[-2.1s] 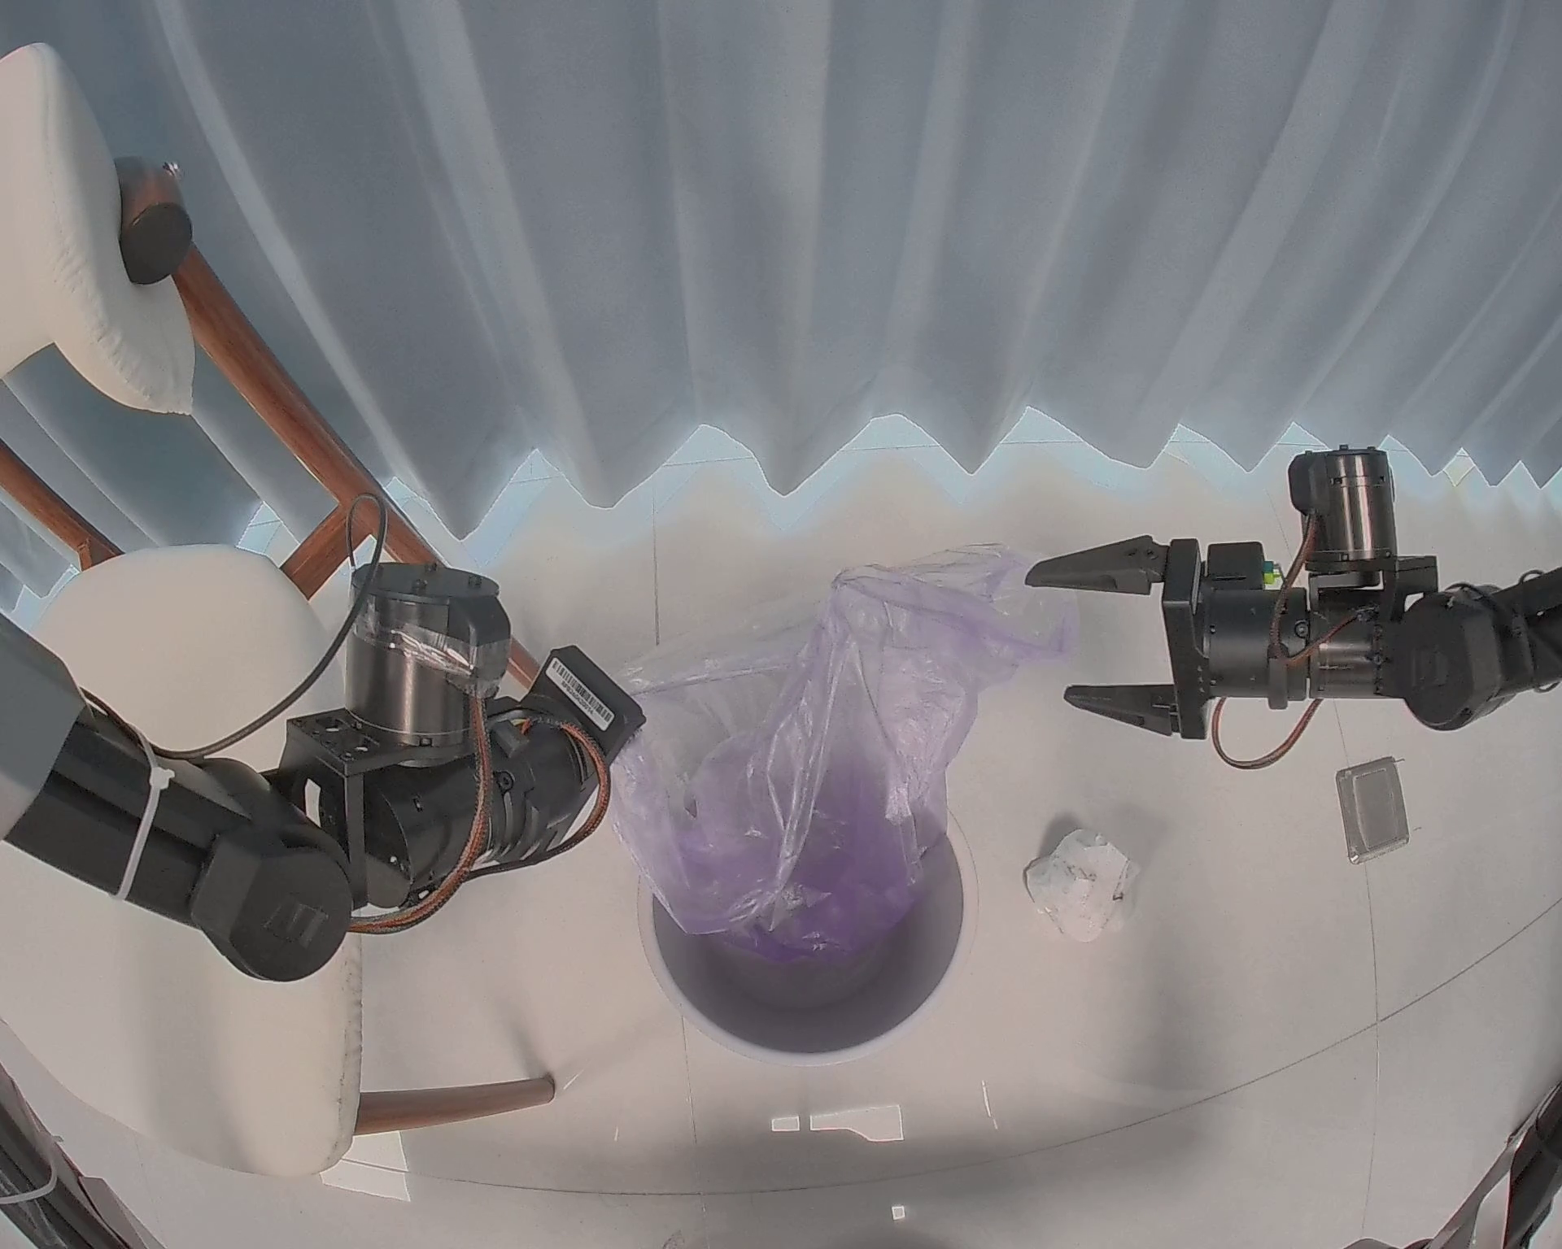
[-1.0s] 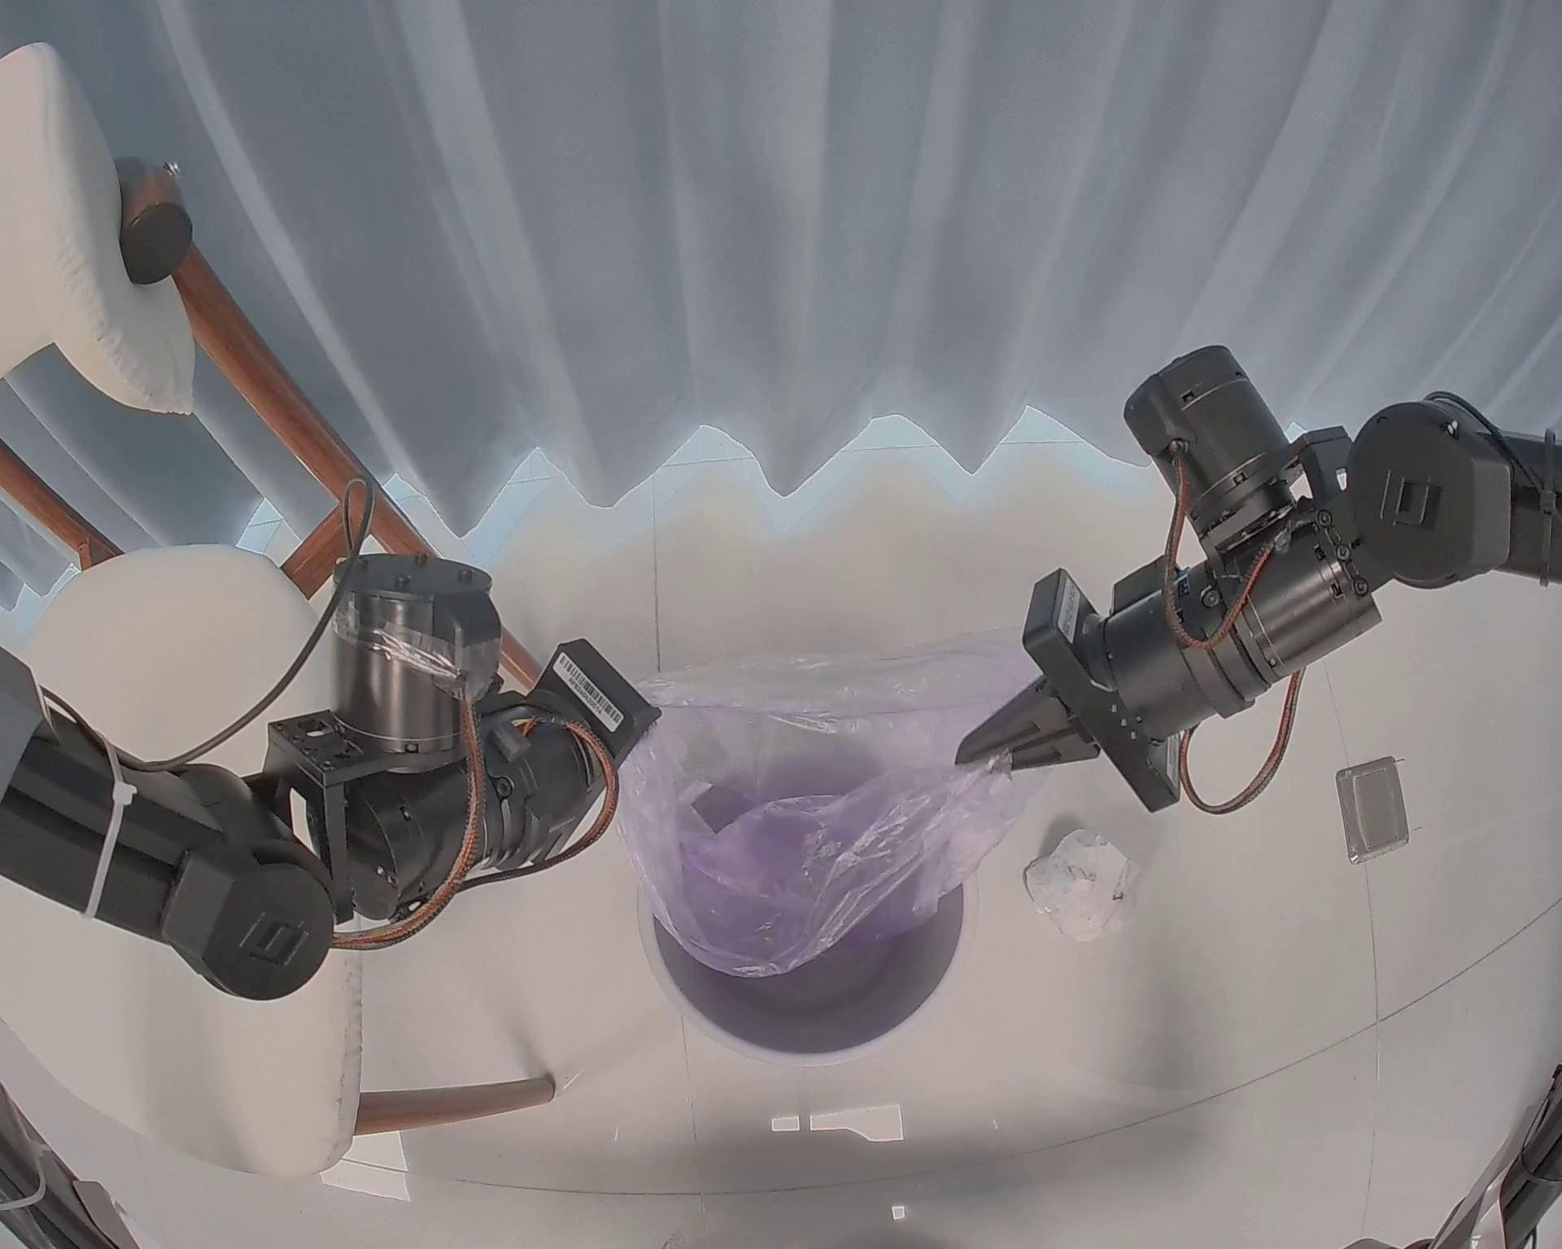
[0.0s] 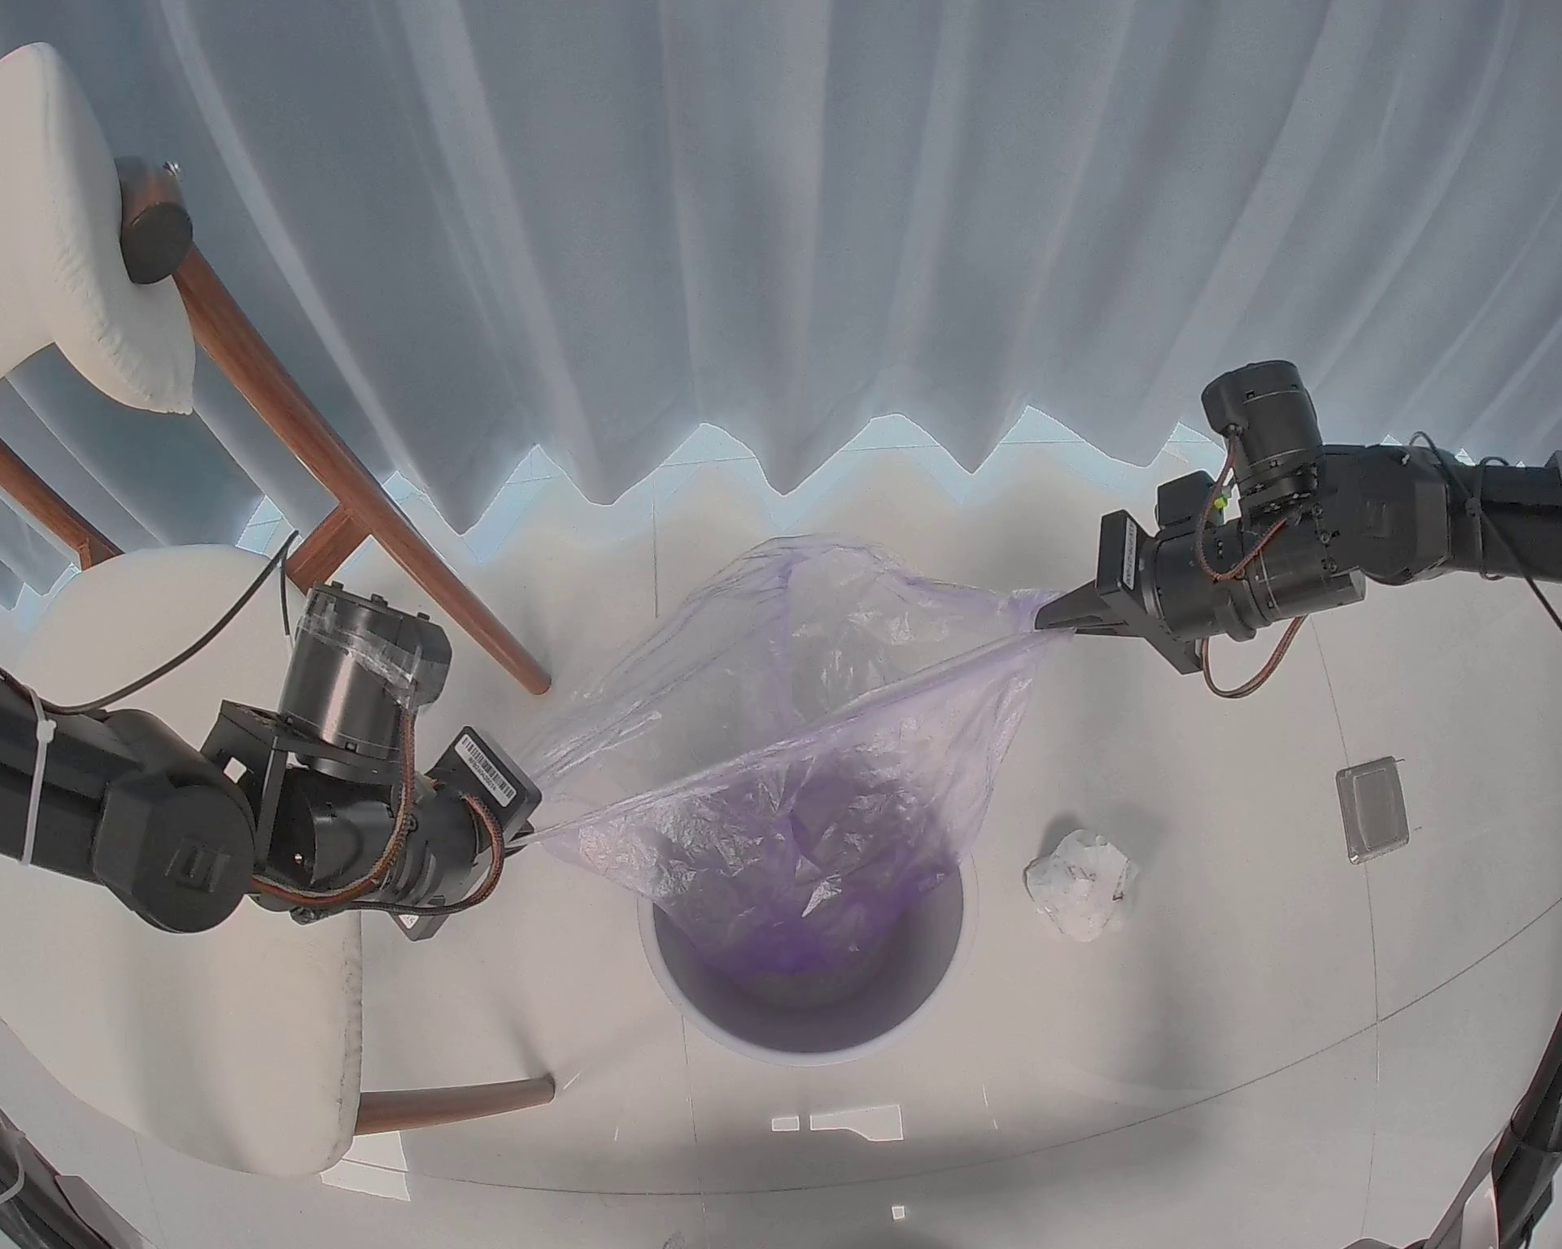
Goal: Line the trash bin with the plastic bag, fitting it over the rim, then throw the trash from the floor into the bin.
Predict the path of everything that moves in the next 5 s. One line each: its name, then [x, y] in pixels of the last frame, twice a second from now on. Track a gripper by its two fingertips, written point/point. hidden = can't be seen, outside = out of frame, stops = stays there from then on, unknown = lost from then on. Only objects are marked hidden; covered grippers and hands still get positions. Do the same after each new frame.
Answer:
purple plastic bag: [803, 751] [809, 811] [814, 871] [824, 918] [835, 962] [840, 945] [844, 912] stops
round gray trash bin: [808, 905] [808, 905] [808, 905] [809, 903] [810, 901] [810, 888] [810, 874] stops
robot's left gripper: [520, 839]/[524, 833] [533, 920]/[538, 915] [536, 1013]/[542, 1010] [576, 1074]/[583, 1072] [572, 1081]/[579, 1081] [568, 1062]/[575, 1063] [572, 1036]/[579, 1036] [512, 1058]/[644, 1066] [552, 962]/[692, 954] [590, 868]/[720, 892] [642, 813]/[766, 834]
robot's right gripper: [1054, 628]/[1059, 631] [1055, 772]/[1060, 775] [1070, 901]/[1075, 903] [1063, 1000]/[1068, 1001] [1044, 1029]/[1050, 1029] [1049, 992]/[1054, 993] [1063, 946]/[1068, 947] [1026, 988]/[1124, 1002] [1037, 910]/[1129, 929] [1036, 801]/[1116, 788] [994, 796]/[1072, 775]

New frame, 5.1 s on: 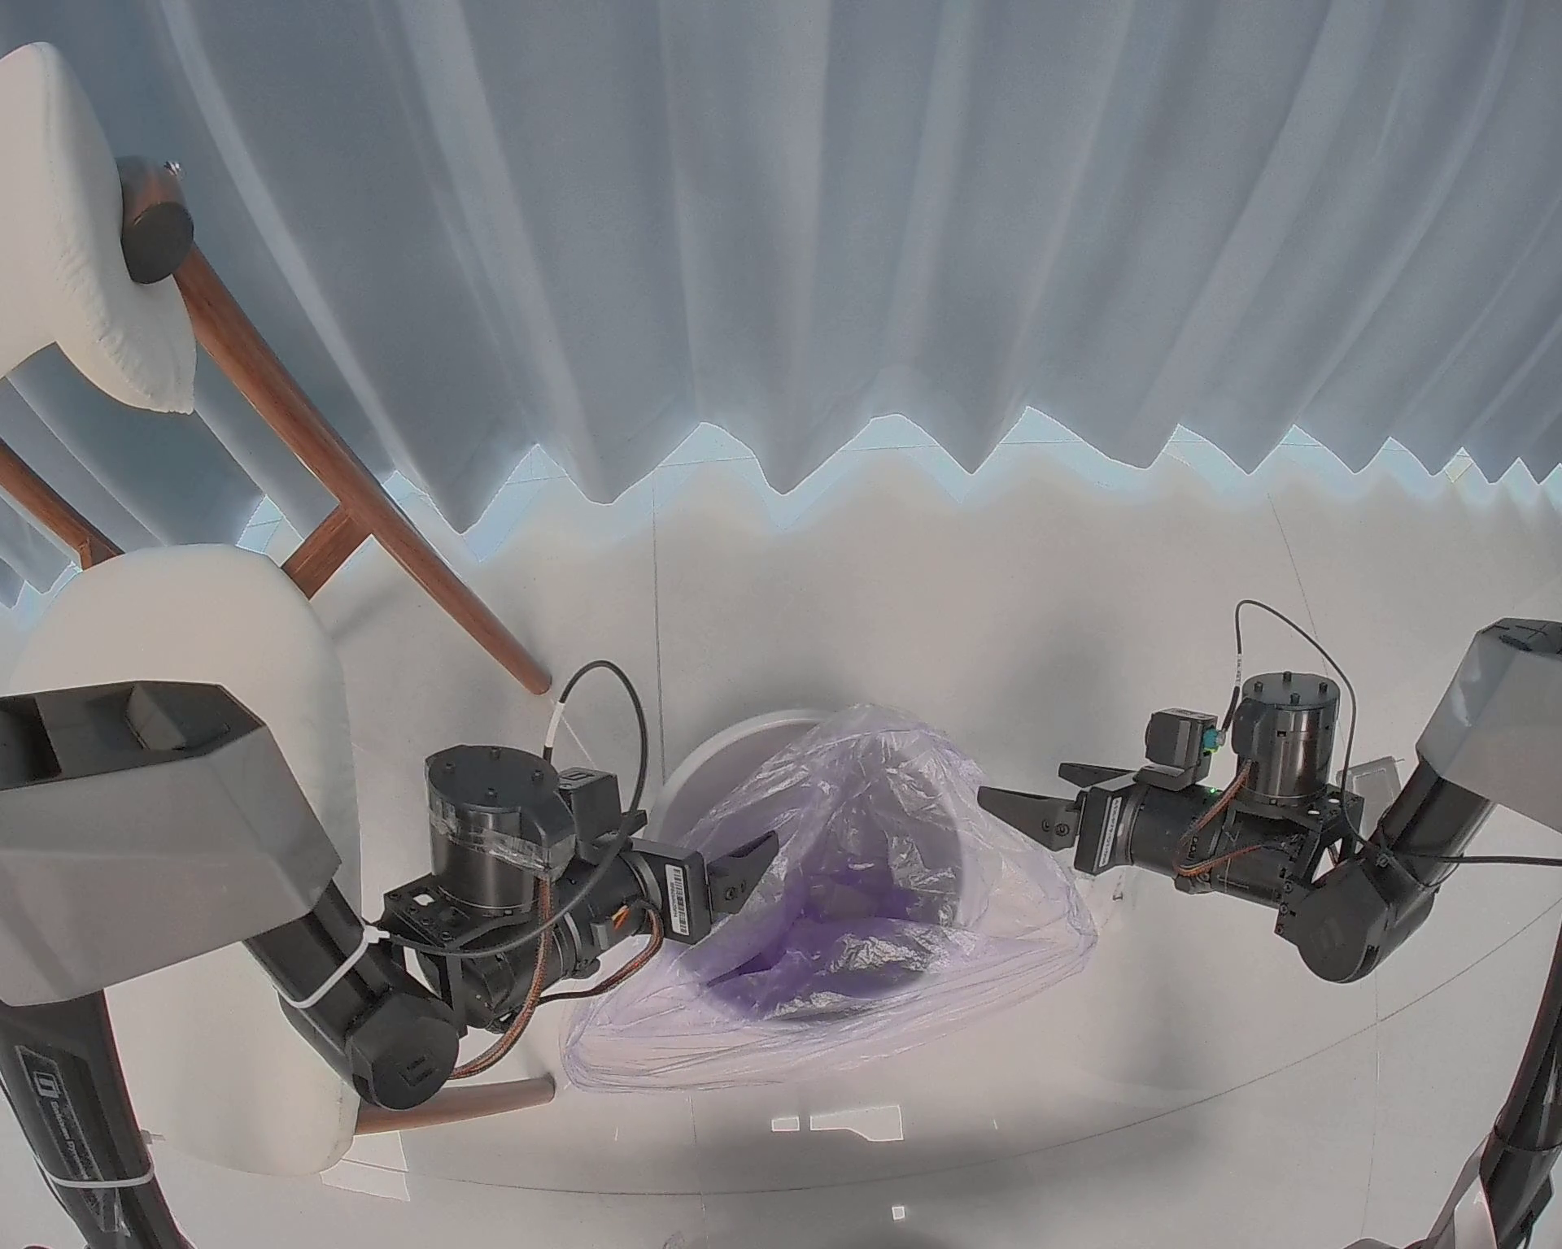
purple plastic bag: [840, 917] [844, 913] [831, 897] [826, 871] [817, 853] [814, 854] [810, 827] stops
robot's left gripper: [647, 818]/[770, 841] [720, 827]/[737, 831] [659, 797]/[665, 797] [643, 759]/[649, 758] [636, 758]/[641, 757] [632, 751]/[637, 750] [628, 732]/[633, 730] [622, 744]/[627, 742] [566, 733]/[675, 703] [553, 831]/[666, 800] [569, 976]/[671, 926]
robot's right gripper: [988, 800]/[1066, 779] [983, 817]/[1033, 803] [1021, 759]/[1025, 758] [1000, 714]/[1004, 713] [980, 698]/[984, 698] [977, 720]/[981, 720] [974, 676]/[978, 677] [966, 695]/[970, 696] [949, 714]/[1027, 739] [1013, 740]/[1085, 767] [1056, 797]/[1122, 832]

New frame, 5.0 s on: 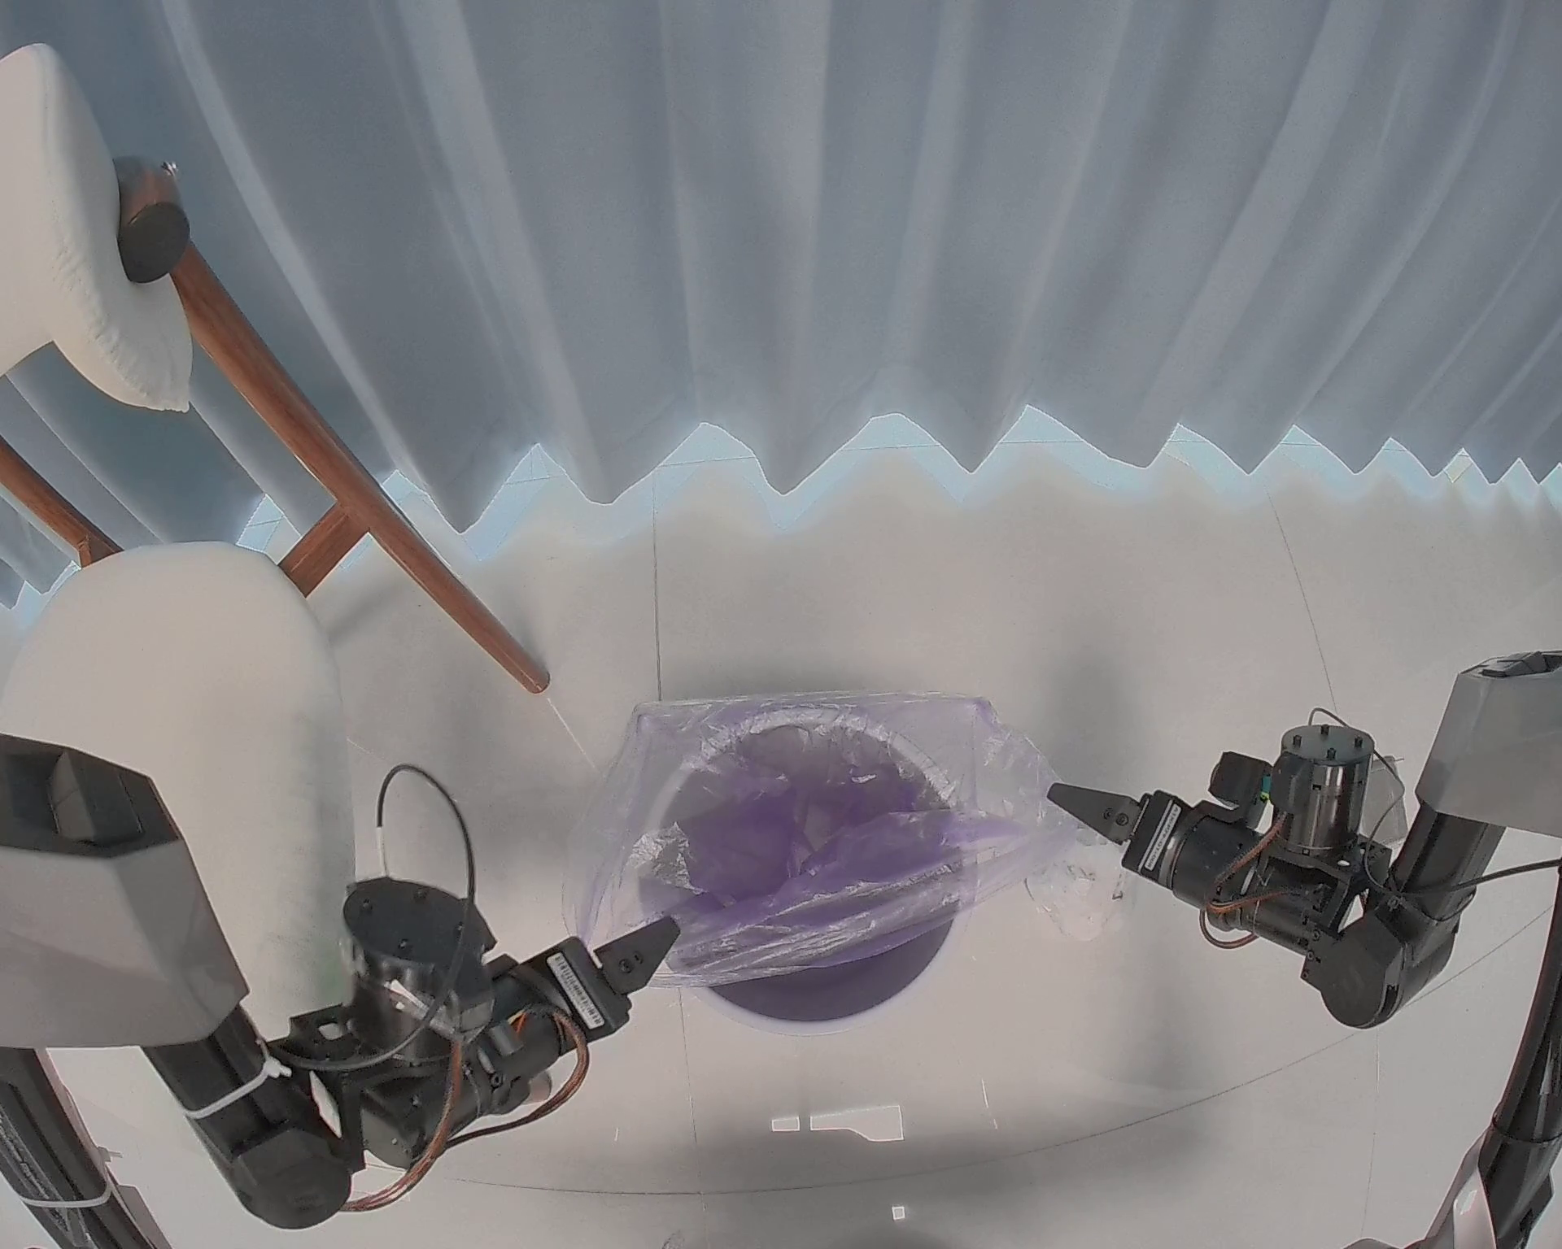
purple plastic bag: [813, 834] [811, 787] [810, 761] [810, 759] [810, 759] [813, 760] [817, 762] [817, 777] [809, 811] stops
round gray trash bin: [810, 871] [809, 824] [808, 797] stops
white cushioned wooden chair: [195, 683] [201, 626] [203, 595] stops
robot's left gripper: [569, 976]/[671, 926] [592, 1024]/[654, 940] [617, 863]/[616, 856] [735, 960]/[756, 894] [792, 952]/[835, 854] [797, 897]/[832, 800] [813, 847]/[817, 835] [840, 916]/[842, 911] [793, 1002]/[797, 999] [753, 1032]/[757, 1029] [733, 1014]/[738, 1012]
robot's right gripper: [1056, 797]/[1122, 832] [1054, 808]/[1110, 857] [1021, 756]/[1065, 832] [1016, 758]/[1061, 834] [1002, 739]/[1045, 817] [995, 736]/[1036, 815] [994, 755]/[1020, 805] [1016, 827]/[1018, 831] [1010, 913]/[1014, 916] [990, 910]/[994, 912] [977, 893]/[981, 895]

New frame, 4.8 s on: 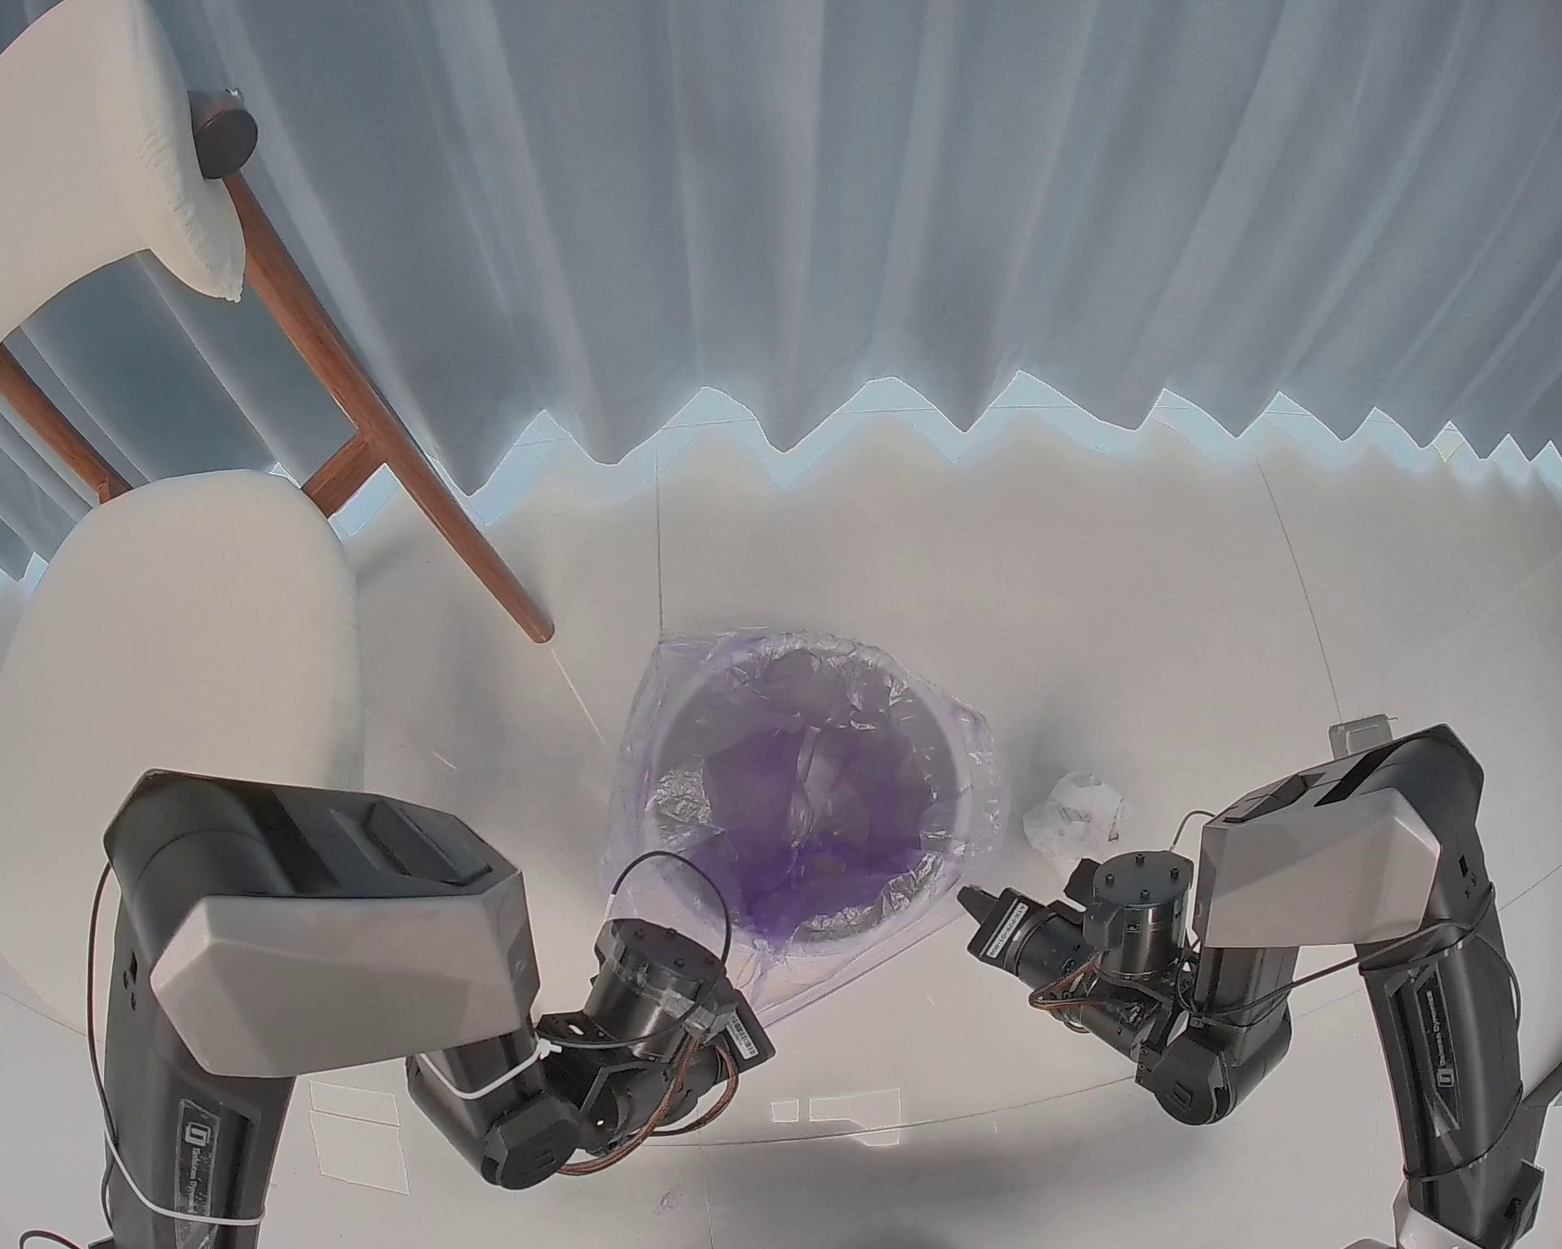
purple plastic bag: [798, 810] [803, 803] [803, 805] [803, 807] [803, 805] [809, 811] [872, 840] [912, 852] [918, 841] [918, 824] [916, 814]
round gray trash bin: [808, 795] [808, 795] [808, 795] [808, 795] [808, 791] [820, 790] [886, 818] [931, 829] [946, 817] [955, 802] [968, 795]
robot's left gripper: [732, 1035]/[737, 1033] [715, 1013]/[773, 979] [655, 1079]/[752, 1028] [526, 983]/[606, 926] [520, 949]/[600, 896] [560, 979]/[654, 942] [575, 999]/[676, 971] [738, 989]/[845, 968] [803, 987]/[848, 978] [746, 949]/[751, 947] [718, 924]/[722, 922]
robot's right gripper: [977, 893]/[981, 895] [955, 890]/[1013, 917] [985, 918]/[1060, 959] [987, 880]/[1059, 927] [912, 800]/[1001, 836] [916, 812]/[977, 828] [1004, 806]/[1017, 810] [1065, 797]/[1077, 800] [1062, 792]/[1075, 795] [1089, 776]/[1100, 783] [1097, 801]/[1105, 809]

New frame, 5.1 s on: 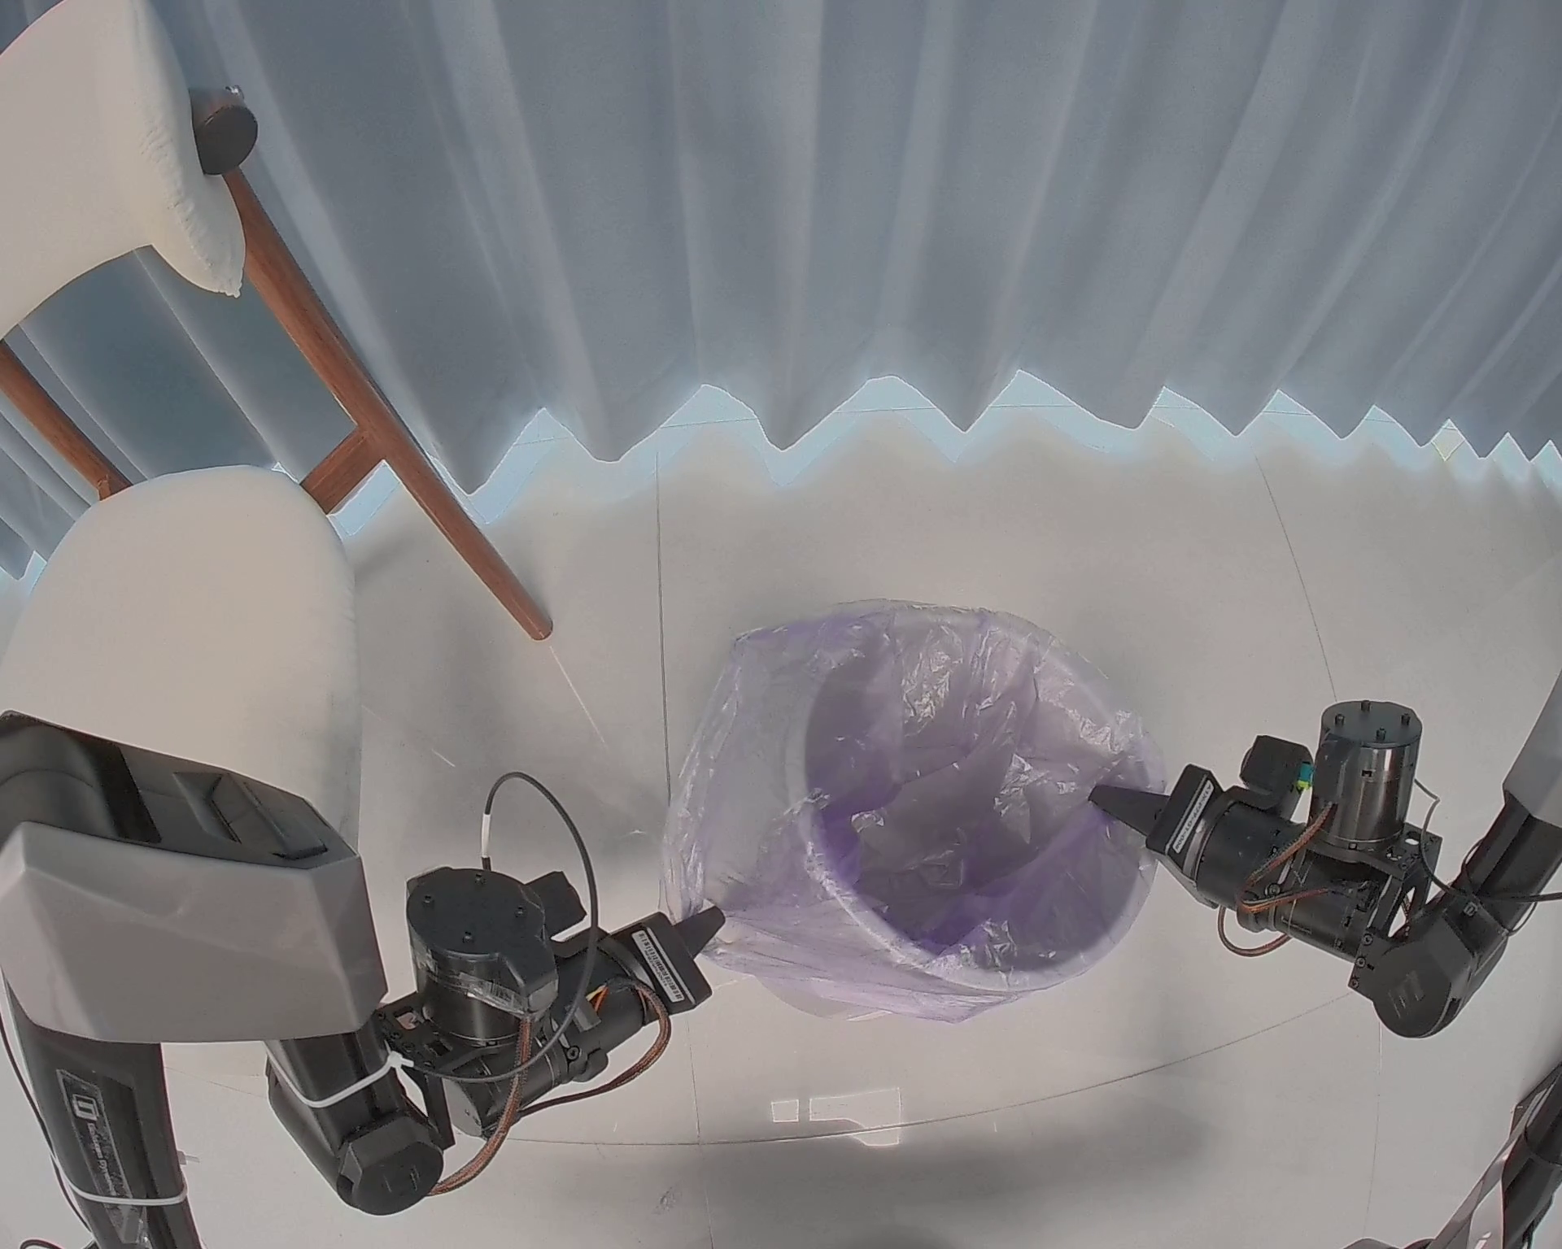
purple plastic bag: [915, 812] [915, 768] [901, 688] [891, 764] stops
round gray trash bin: [971, 795] [967, 744] [930, 668] [905, 759] [905, 739] stops
robot's left gripper: [711, 921]/[717, 919] [637, 965]/[731, 922] [560, 958]/[610, 889] [538, 936]/[576, 862] [545, 961]/[593, 893] [542, 980]/[597, 915] [537, 977]/[592, 910] [535, 977]/[591, 910] [526, 982]/[585, 915] stops
robot's right gripper: [1099, 800]/[1107, 808] [1100, 755]/[1108, 764] [1058, 692]/[1069, 701] [986, 702]/[1058, 749] [1078, 705]/[1154, 770] [1126, 681]/[1188, 739] [1075, 668]/[1138, 716] [1082, 689]/[1086, 692] [1086, 713]/[1089, 716] [1098, 706]/[1151, 761] [1057, 683]/[1103, 746]

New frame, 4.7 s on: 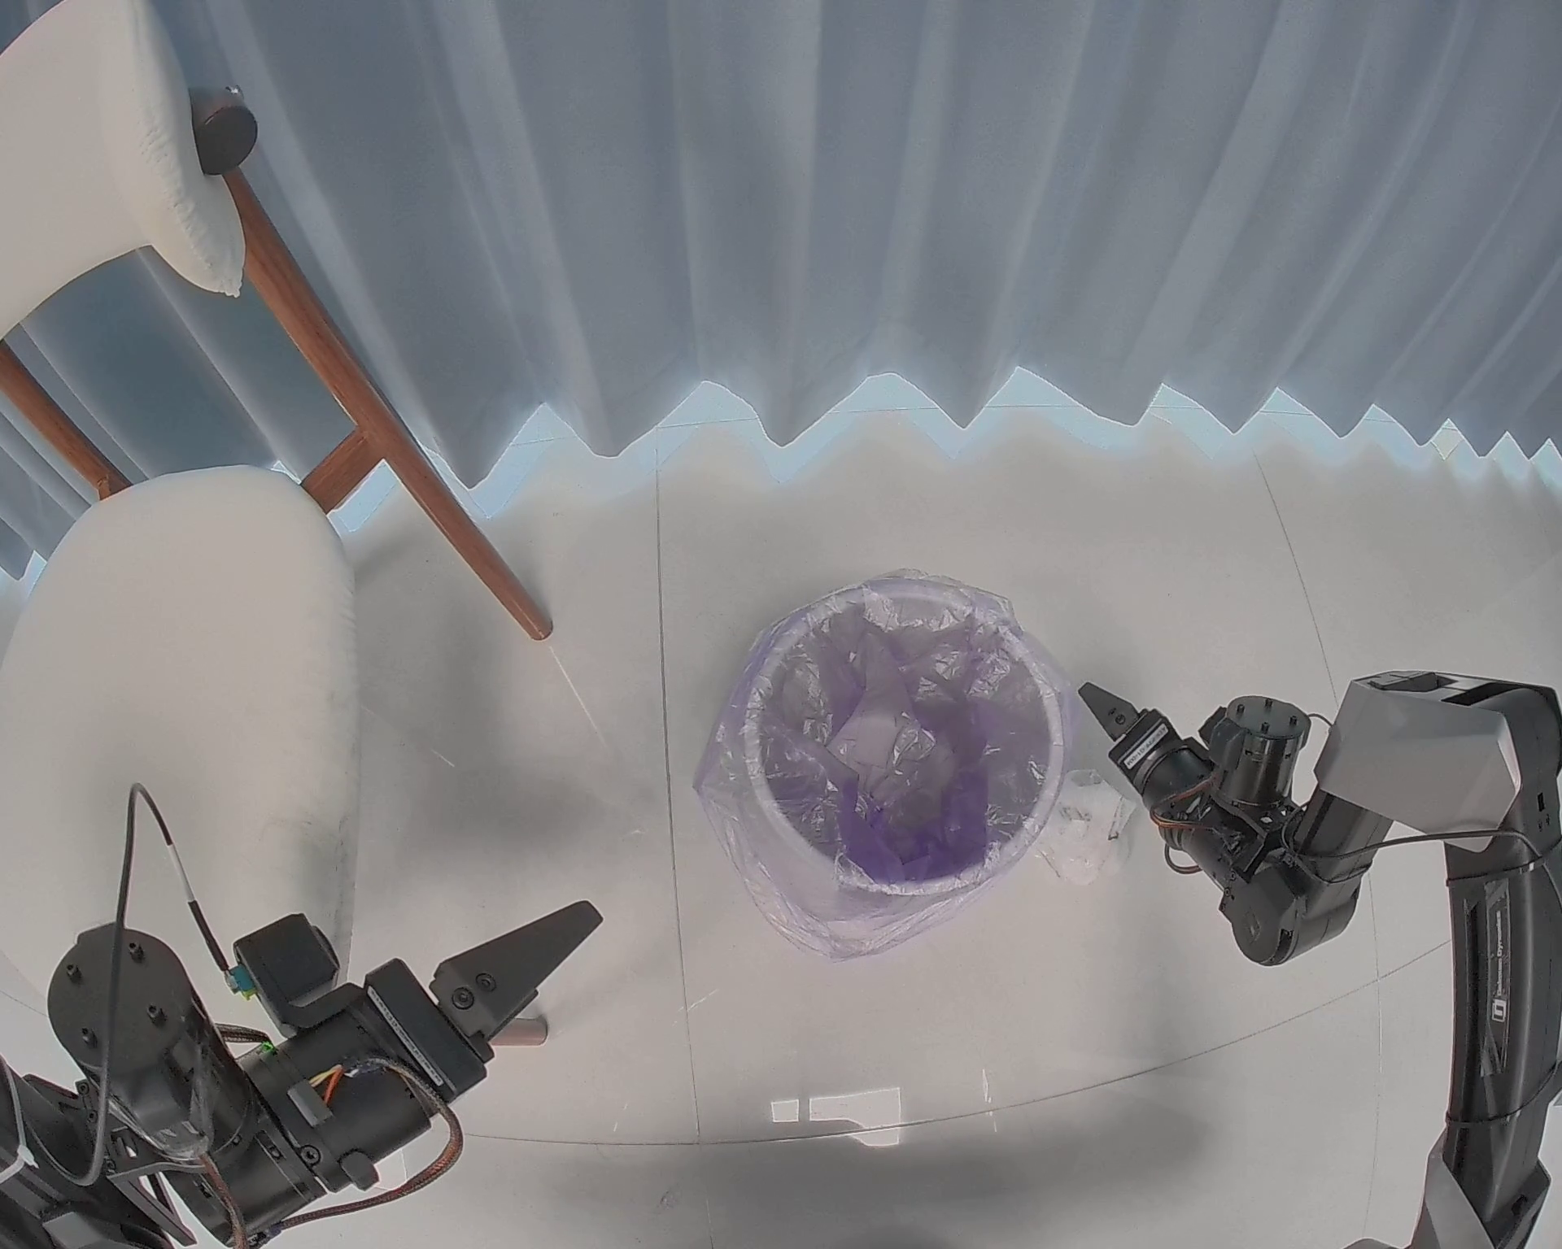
robot's left gripper: [531, 988]/[591, 922] [531, 989]/[592, 922] [533, 994]/[596, 928] [531, 1000]/[596, 935] [529, 998]/[592, 931] [529, 999]/[593, 932] [514, 979]/[570, 908] [335, 841]/[321, 729] [251, 866]/[232, 757] [247, 944]/[290, 888] [243, 973]/[296, 945]
robot's right gripper: [1085, 696]/[1134, 756] [1053, 678]/[1089, 749] [1043, 673]/[1061, 757] [1035, 723]/[1036, 729] [1041, 767]/[1044, 770] [1037, 773]/[1056, 792] [1099, 712]/[1147, 784] [1260, 698]/[1316, 767] [1346, 768]/[1406, 821] [1263, 793]/[1325, 841] [1061, 785]/[1152, 841]

